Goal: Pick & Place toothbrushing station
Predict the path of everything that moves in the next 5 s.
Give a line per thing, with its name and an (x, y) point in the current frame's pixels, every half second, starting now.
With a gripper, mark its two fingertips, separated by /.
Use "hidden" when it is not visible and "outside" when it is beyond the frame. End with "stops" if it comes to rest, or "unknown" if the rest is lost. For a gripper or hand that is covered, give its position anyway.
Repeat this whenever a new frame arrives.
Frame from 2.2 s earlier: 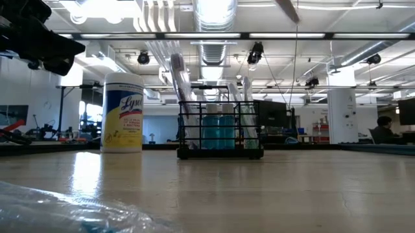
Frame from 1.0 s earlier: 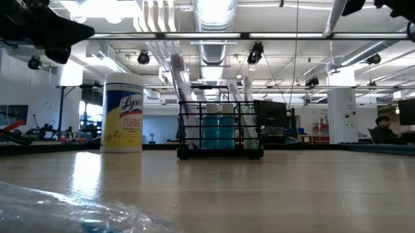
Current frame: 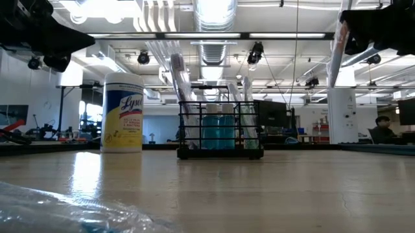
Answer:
orange toothbrush in plastic wrapper: (340, 39) (334, 32) (328, 26) (318, 19) (287, 12) (271, 32) (258, 58) (247, 80) (241, 95) (241, 99) (242, 100)
robot's right gripper: (341, 15)/(340, 15) (341, 14)/(340, 15) (335, 7)/(334, 8) outside outside outside (251, 32)/(251, 33) (244, 60)/(245, 60) (238, 74)/(238, 75) (234, 90)/(235, 90) (234, 85)/(236, 87)

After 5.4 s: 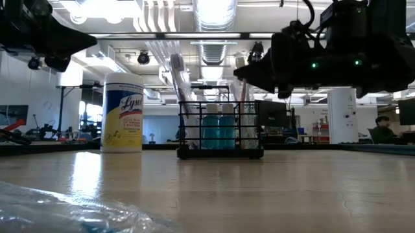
blue toothbrush in plastic wrapper: (68, 212) (68, 212) (68, 212) (68, 212) (68, 212) (78, 206) (103, 189) (128, 173) (142, 126) (149, 58) (162, 28)
robot's left gripper: (94, 43)/(94, 42) (94, 43)/(94, 42) (91, 42)/(90, 40) (84, 37)/(82, 35) (86, 41)/(85, 40) (82, 48)/(81, 46) (81, 49)/(80, 47) (79, 55)/(78, 53) (78, 56)/(77, 54) (75, 54)/(74, 52) (74, 53)/(72, 51)
robot's right gripper: (234, 74)/(238, 79) (260, 9)/(261, 16) outside outside/(149, 0) outside/(40, 75) outside/(34, 177) outside/(57, 204) (96, 173)/(110, 170) (112, 112)/(113, 112) (146, 28)/(147, 28) outside

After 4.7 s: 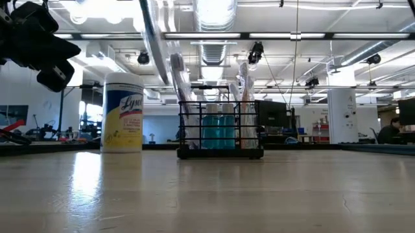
blue toothbrush in plastic wrapper: (152, 31) (169, 49) (189, 99) (209, 150) (214, 164) (214, 164) (212, 163) (201, 162) hidden hidden hidden
robot's left gripper: (75, 54)/(74, 52) (69, 49)/(67, 47) (64, 17)/(62, 15) (64, 24)/(62, 22) (62, 36)/(59, 34) (59, 38)/(56, 36) (59, 38)/(56, 36) (59, 38)/(56, 36) (59, 37)/(56, 35) (61, 36)/(58, 34) (66, 39)/(64, 37)
robot's right gripper: outside outside (192, 7)/(192, 7) (204, 49)/(206, 53) (174, 115)/(201, 124) (188, 148)/(216, 144) (200, 183)/(222, 177) (205, 181)/(207, 181) (162, 114)/(163, 115) outside outside

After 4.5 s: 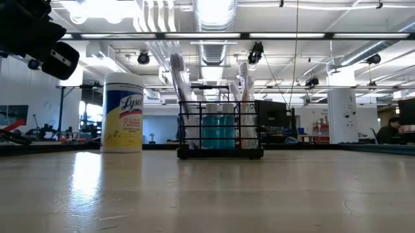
blue toothbrush in plastic wrapper: hidden hidden (276, 4) (237, 23) (195, 20) (174, 26) (170, 20) (170, 19) (169, 18) (147, 20) (111, 22)
robot's left gripper: (61, 36)/(58, 34) (66, 39)/(64, 37) (69, 38)/(67, 36) (68, 25)/(66, 24) (94, 2)/outside outside outside outside outside outside outside
robot's right gripper: outside outside outside (236, 10)/(236, 11) (185, 12)/(185, 13) (167, 11)/(167, 13) outside/(162, 1) outside (162, 1)/(163, 3) outside/(167, 4) outside

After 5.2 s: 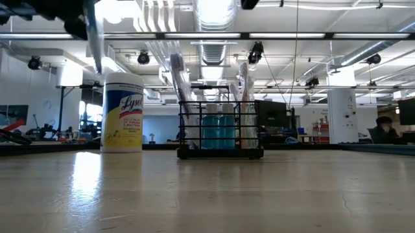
blue toothbrush in plastic wrapper: (91, 25) (75, 19) (77, 20) (88, 25) (113, 42) (144, 60) (173, 61) (190, 70) (190, 90) (189, 97) (188, 102)
purple toothbrush in plastic wrapper: (186, 100) (186, 100) (186, 100) (186, 100) (186, 100) (186, 100) (191, 99) (196, 98) stops
robot's left gripper: outside outside outside (87, 2)/(86, 1) (114, 31)/(114, 30) (146, 53)/(146, 52) (180, 41)/(180, 40) (196, 53)/(196, 52) (198, 81)/(198, 80) (198, 85)/(199, 84) (195, 82)/(197, 74)

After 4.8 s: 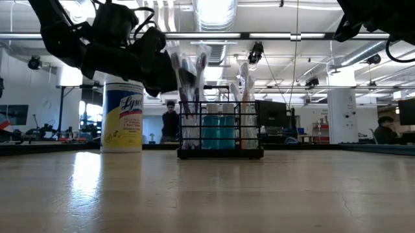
robot's left gripper: (196, 80)/(198, 75) (189, 63)/(190, 52) (152, 28)/(147, 14) (106, 12)/(106, 12) (104, 34)/(104, 33) (103, 7)/(103, 7) (94, 21)/(94, 21) (97, 39)/(97, 39) (96, 52)/(95, 52) stops
robot's right gripper: outside outside outside outside (315, 9)/(315, 9) (312, 16)/(311, 16) (322, 28)/(322, 28) (322, 46)/(322, 46) stops

